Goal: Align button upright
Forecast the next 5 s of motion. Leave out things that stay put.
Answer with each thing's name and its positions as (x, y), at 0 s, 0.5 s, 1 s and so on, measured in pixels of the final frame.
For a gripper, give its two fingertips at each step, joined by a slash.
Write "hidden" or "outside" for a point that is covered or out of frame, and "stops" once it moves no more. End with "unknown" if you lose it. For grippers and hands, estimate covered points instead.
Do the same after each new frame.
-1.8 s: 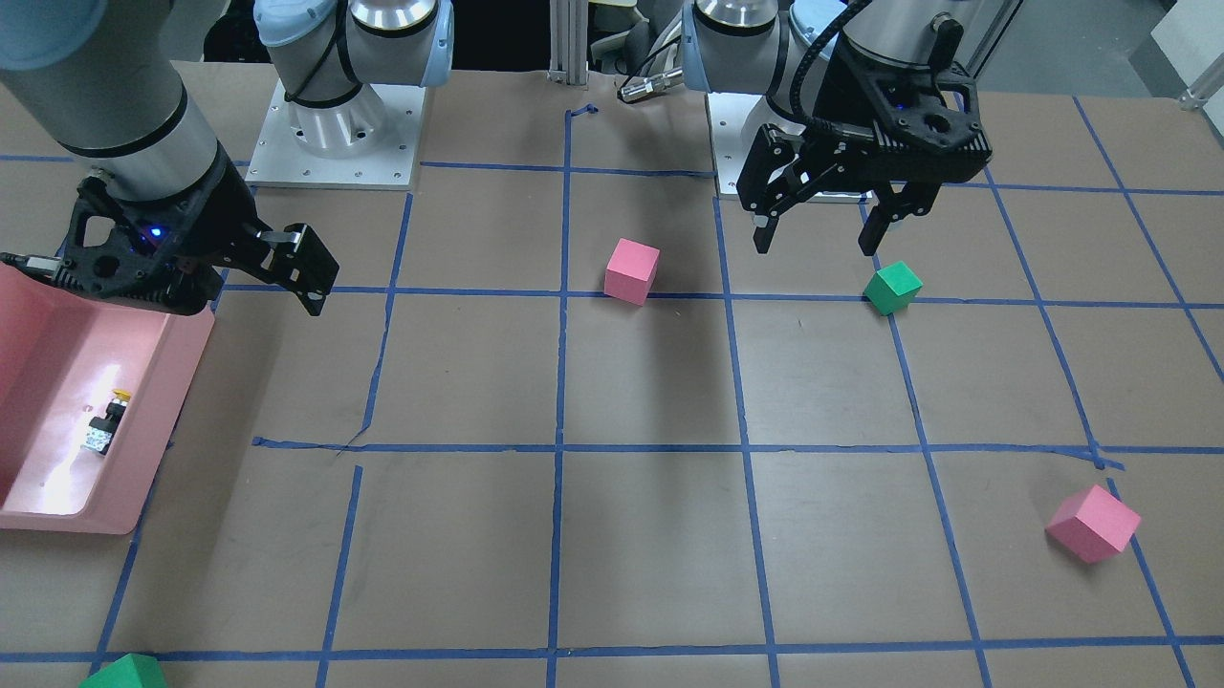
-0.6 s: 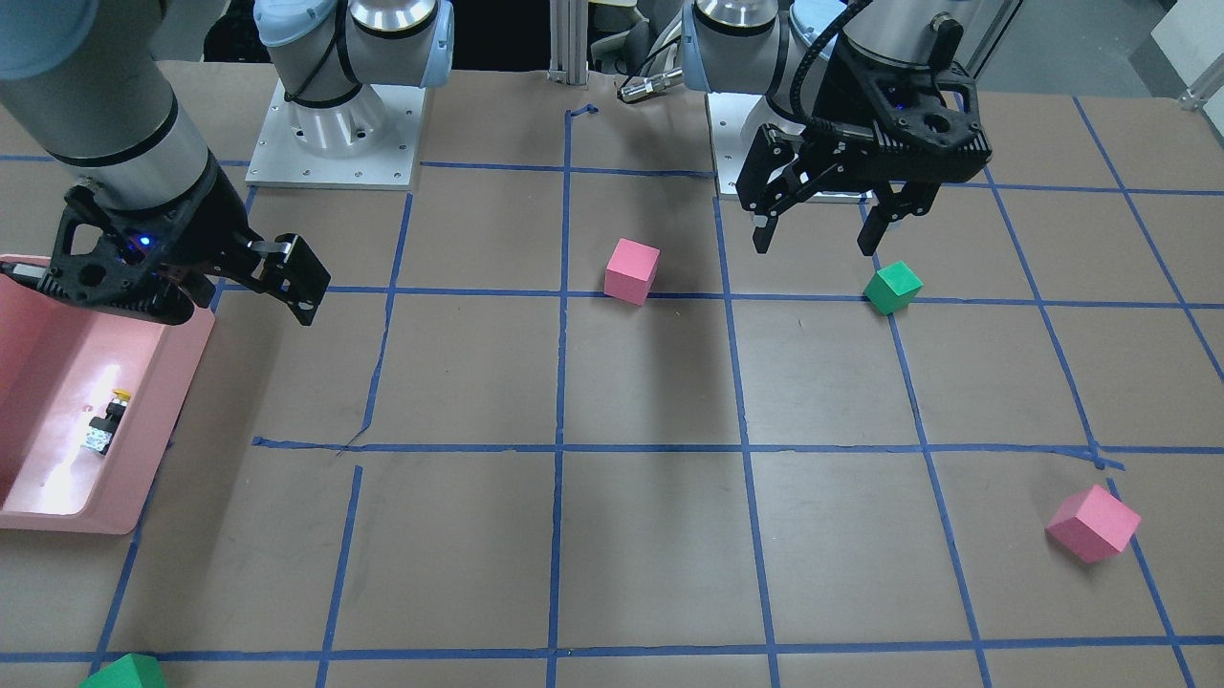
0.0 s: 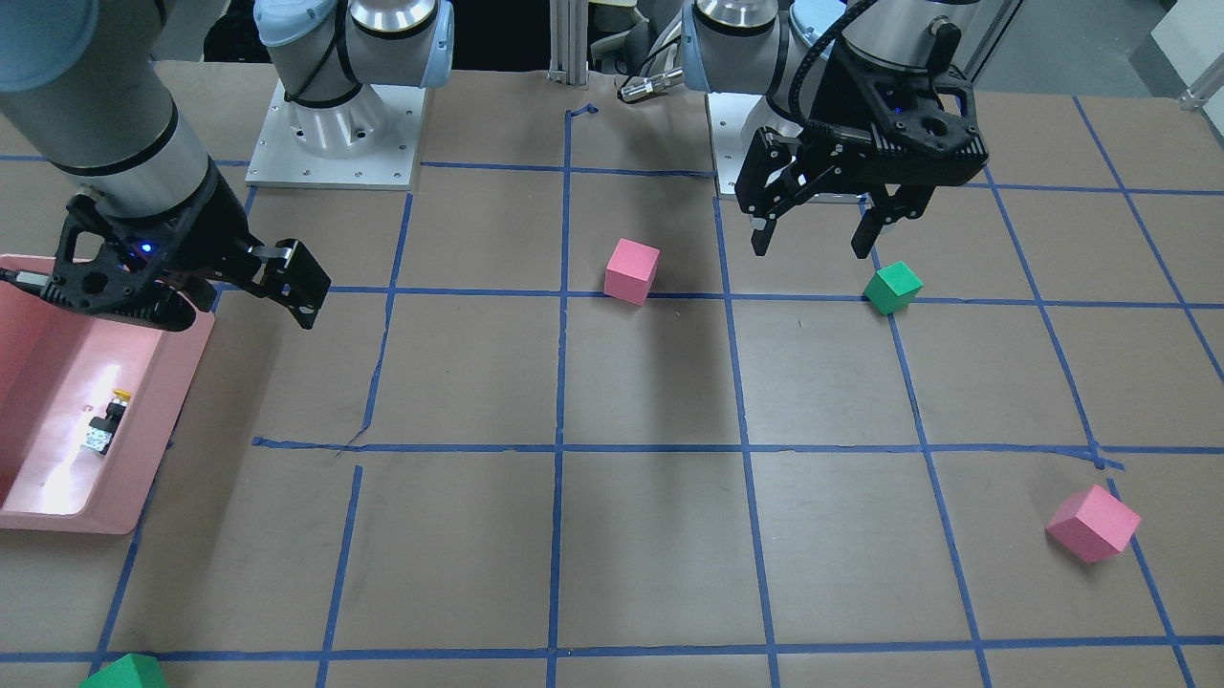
yellow-capped push button: (105, 422) (105, 422) (105, 422) (105, 422) (105, 422) (105, 422) (105, 422) (65, 422) (27, 419) (10, 405) hidden
robot's right gripper: (309, 320)/(216, 305) (263, 331)/(172, 315) (111, 354)/(23, 337) (66, 395)/outside (94, 413)/(20, 394) (108, 414)/(38, 396) (125, 415)/(61, 399) (105, 414)/(78, 407) (41, 408)/(14, 401) (48, 402)/(18, 397) (289, 446)/(258, 444)

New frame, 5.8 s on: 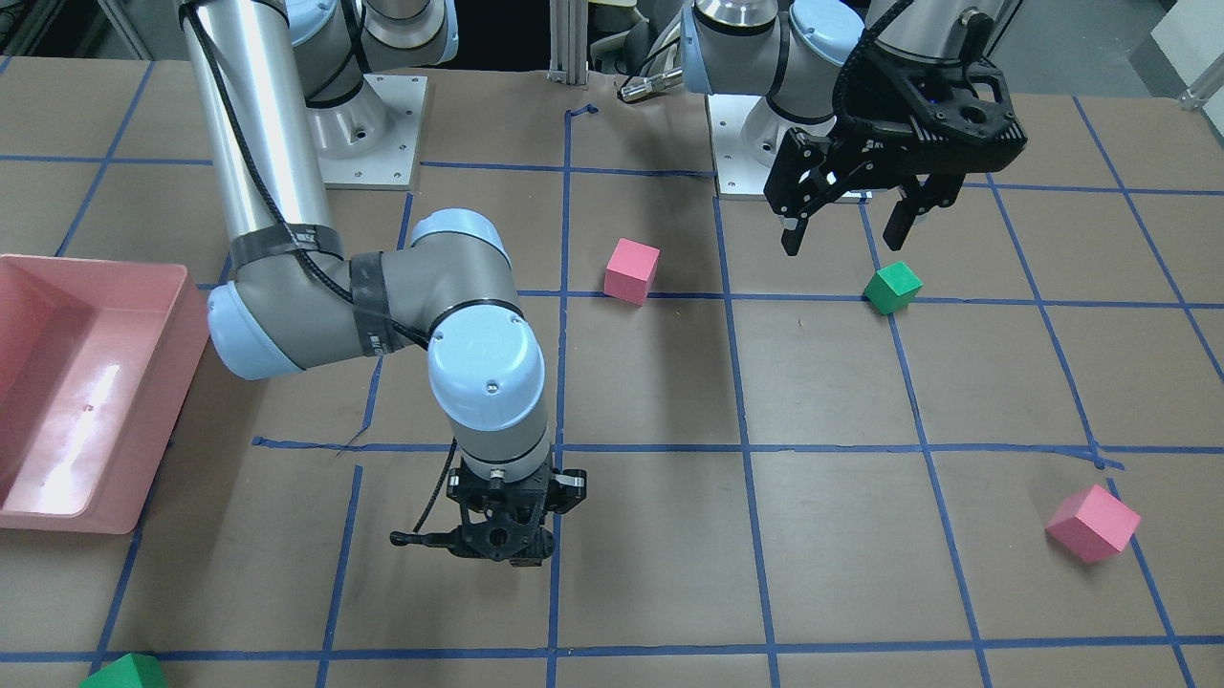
robot's left gripper: (885, 248)/(792, 253) (885, 247)/(792, 252) (884, 247)/(792, 252) (884, 246)/(792, 251) (857, 268)/(770, 274) (798, 283)/(715, 286) (726, 341)/(649, 345) (678, 388)/(604, 392) (645, 427)/(579, 435) (620, 459)/(556, 467) (601, 489)/(539, 490)
robot's right gripper: (534, 513)/(507, 512) (578, 516)/(552, 516) (586, 512)/(559, 512) (600, 490)/(525, 490) (506, 444)/(423, 441) (375, 339)/(280, 333) (368, 309)/(271, 304) (364, 294)/(266, 289) (363, 290)/(265, 284) (357, 291)/(259, 285) (352, 289)/(253, 286)

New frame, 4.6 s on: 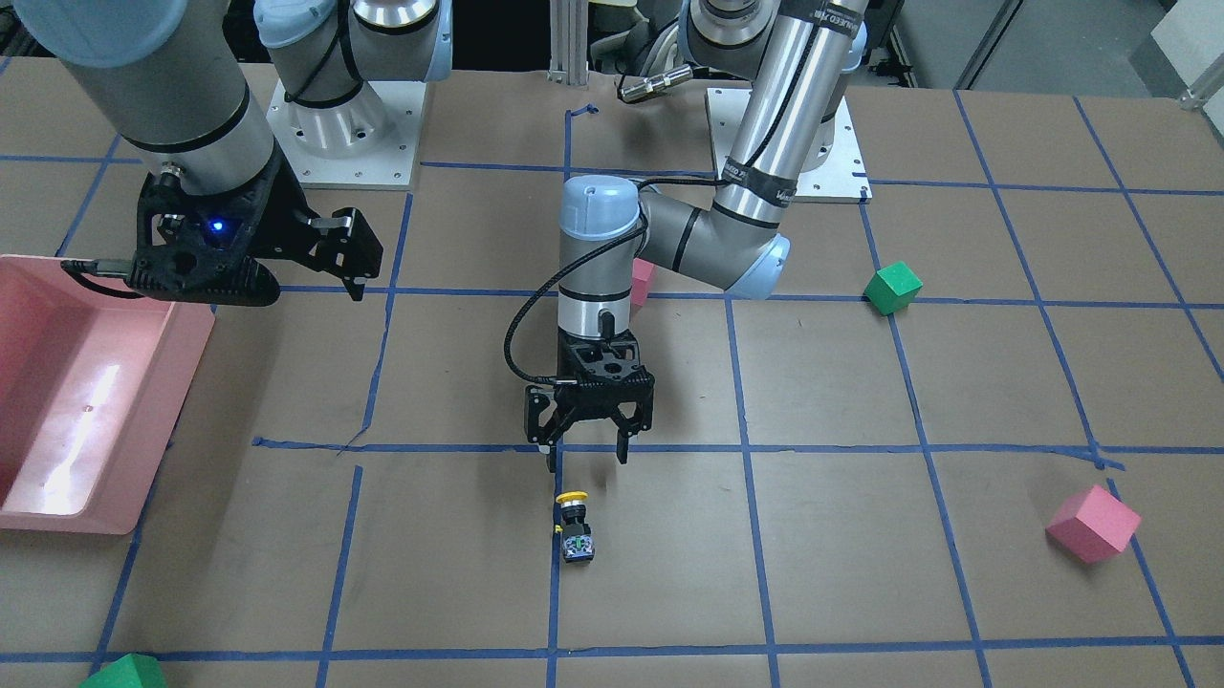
yellow-capped push button: (574, 527) (574, 527) (574, 527) (574, 523) (575, 504) (575, 485) (569, 467) (561, 450) (555, 438) stops
robot's left gripper: (617, 463)/(553, 471) (599, 492)/(537, 492) (594, 502)/(543, 501) (593, 513)/(561, 513) (615, 533)/(582, 533) (594, 470)/(564, 476) (554, 423)/(533, 441) (551, 413)/(535, 437) (556, 418)/(539, 441) (564, 412)/(539, 446) (613, 408)/(564, 457)

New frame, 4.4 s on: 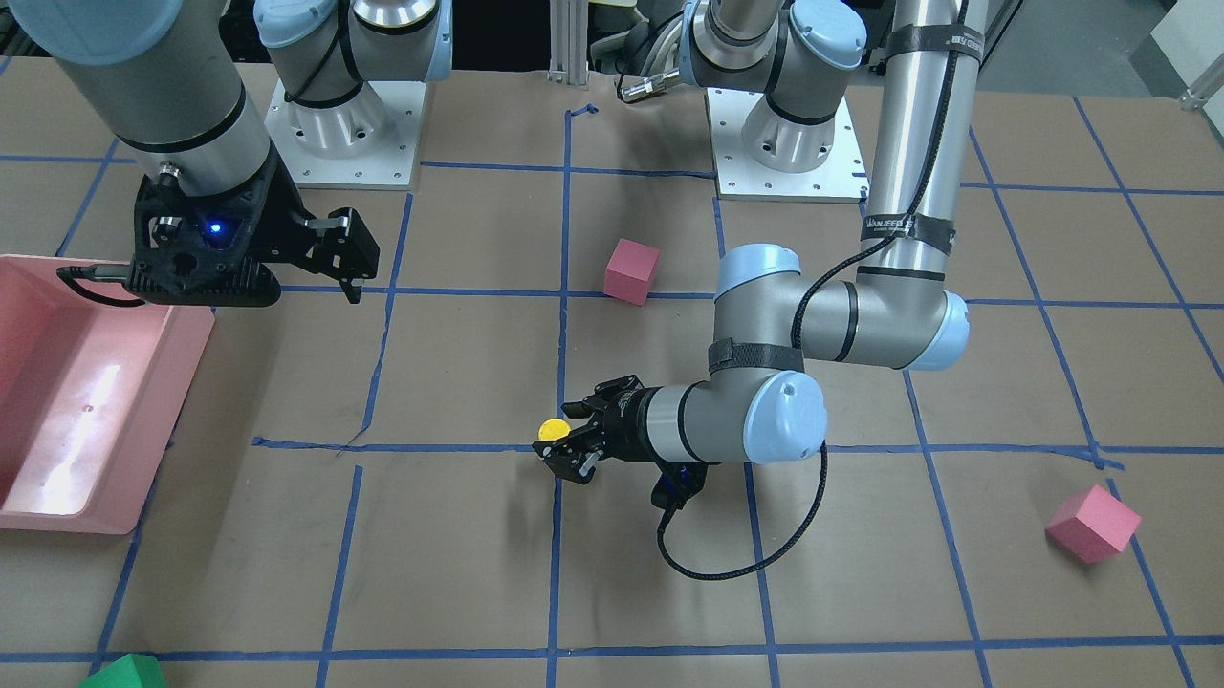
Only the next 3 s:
robot's left gripper: (561, 414)/(540, 443) (606, 410)/(560, 461) (686, 344)/(611, 363) (780, 248)/(688, 241) (797, 232)/(703, 216) (823, 224)/(727, 211) (828, 207)/(734, 198)

